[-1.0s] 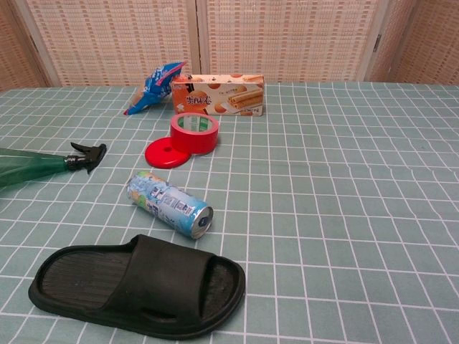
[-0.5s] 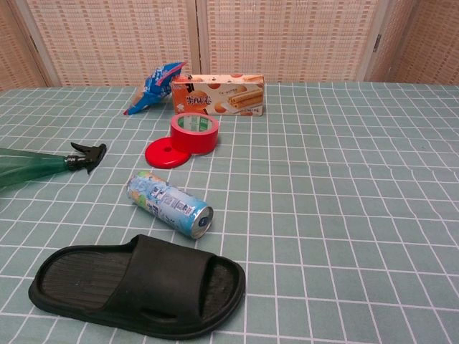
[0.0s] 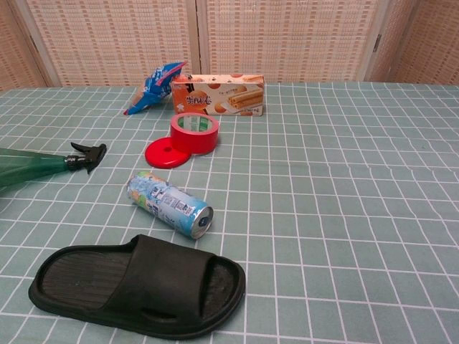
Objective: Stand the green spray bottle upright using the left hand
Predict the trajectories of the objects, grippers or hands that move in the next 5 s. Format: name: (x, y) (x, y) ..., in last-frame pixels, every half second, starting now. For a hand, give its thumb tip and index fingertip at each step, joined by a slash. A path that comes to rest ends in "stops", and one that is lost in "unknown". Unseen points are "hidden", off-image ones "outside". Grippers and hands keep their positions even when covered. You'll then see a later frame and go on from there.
green spray bottle: (23, 166) (23, 166) (23, 166) (22, 165) (21, 163) (19, 162) (25, 121) (40, 73) (60, 74) (80, 59) (86, 64)
left robot hand: outside (0, 147)/(14, 100) (10, 162)/(27, 120) (9, 171)/(22, 143) (16, 176)/(28, 148) (18, 174)/(24, 152) (34, 122)/(35, 98) (50, 64)/(38, 37) (65, 58)/(49, 42) (80, 39)/(65, 28) (85, 48)/(72, 37)

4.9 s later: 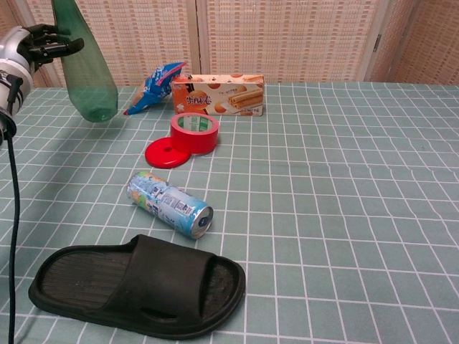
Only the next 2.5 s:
green spray bottle: (85, 60) (92, 77) stops
left robot hand: (83, 44)/(70, 32) (91, 65)/(78, 55) (94, 71)/(77, 59) (104, 69)/(71, 52) (76, 61)/(35, 35) outside

